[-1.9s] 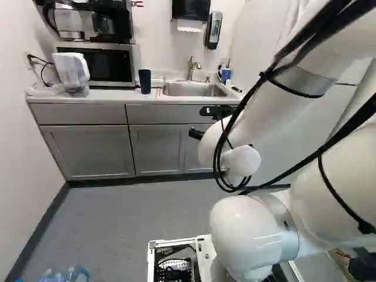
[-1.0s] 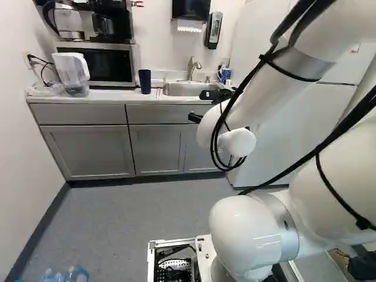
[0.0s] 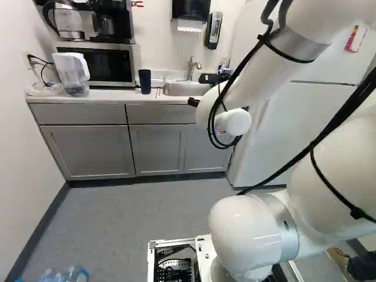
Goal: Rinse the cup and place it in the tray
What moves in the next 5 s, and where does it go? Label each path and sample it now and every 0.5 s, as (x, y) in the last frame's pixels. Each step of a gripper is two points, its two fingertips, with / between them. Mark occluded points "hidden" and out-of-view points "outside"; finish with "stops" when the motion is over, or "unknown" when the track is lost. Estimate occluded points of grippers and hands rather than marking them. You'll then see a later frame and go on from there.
black two-finger gripper: (190, 99)/(226, 100) (190, 95)/(226, 95) (190, 90)/(226, 91) (190, 85)/(226, 86) (190, 79)/(226, 80) (190, 73)/(226, 74) (190, 68)/(226, 69) (190, 62)/(226, 64) (190, 58)/(226, 59) (190, 55)/(226, 56) (190, 53)/(226, 54)

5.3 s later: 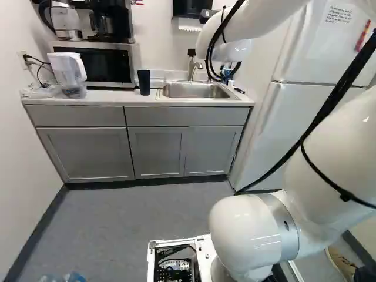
dark blue cup: (144, 83) (139, 84) (133, 86) (127, 88) (128, 89) (133, 90) (138, 91) (144, 93) (147, 95) stops
metal faucet lever: (192, 61) (190, 61) (188, 62) (187, 62) (191, 62) (197, 63) (204, 64) (212, 65) (218, 66) stops

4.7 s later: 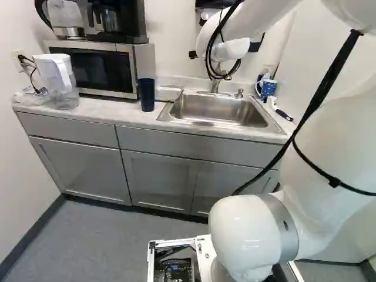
black two-finger gripper: (191, 56)/(226, 57) (194, 61)/(226, 62) (195, 62)/(226, 63) (197, 63)/(226, 64) (197, 62)/(226, 63) (197, 60)/(225, 61) (197, 58)/(225, 59) (195, 57)/(224, 59) (191, 59)/(221, 60) (188, 65)/(220, 67) (189, 74)/(221, 76)

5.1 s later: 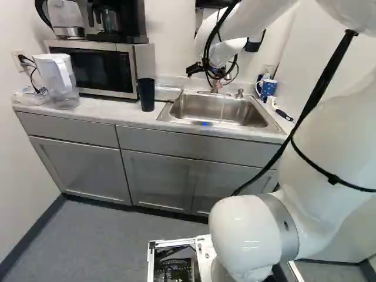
black two-finger gripper: (189, 76)/(222, 78) (197, 87)/(230, 89) (208, 96)/(242, 97) (210, 97)/(245, 98) (205, 97)/(240, 98) (196, 97)/(230, 98) (186, 97)/(220, 98) (176, 98)/(210, 97) (166, 98)/(200, 96) (156, 98)/(190, 96) (144, 98)/(178, 95)

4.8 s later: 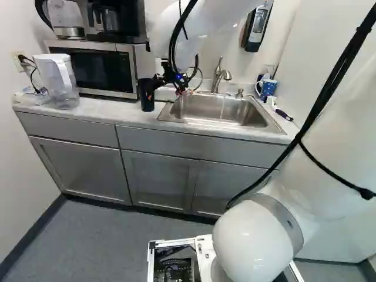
black two-finger gripper: (148, 98)/(182, 95) (137, 99)/(171, 96) (135, 100)/(169, 98) (134, 100)/(168, 98) (133, 99)/(167, 99) (132, 98)/(166, 98) (133, 96)/(166, 98) (133, 95)/(165, 97) (133, 97)/(164, 98) (134, 98)/(163, 99) (139, 97)/(158, 98)

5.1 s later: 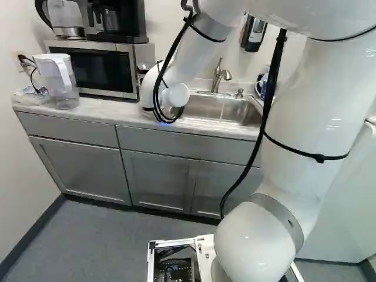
dark blue cup: (148, 94) (153, 88) (162, 82) (170, 77) (179, 77) (188, 79) (198, 85) (206, 93) (214, 101) (222, 104) (225, 103)
black two-finger gripper: (140, 97)/(156, 98) (145, 91)/(161, 92) (154, 85)/(170, 85) (162, 80)/(179, 80) (171, 80)/(187, 80) (180, 82)/(196, 82) (189, 88)/(205, 89) (198, 96)/(214, 97) (206, 103)/(222, 104) (213, 107)/(230, 107) (217, 105)/(233, 106)

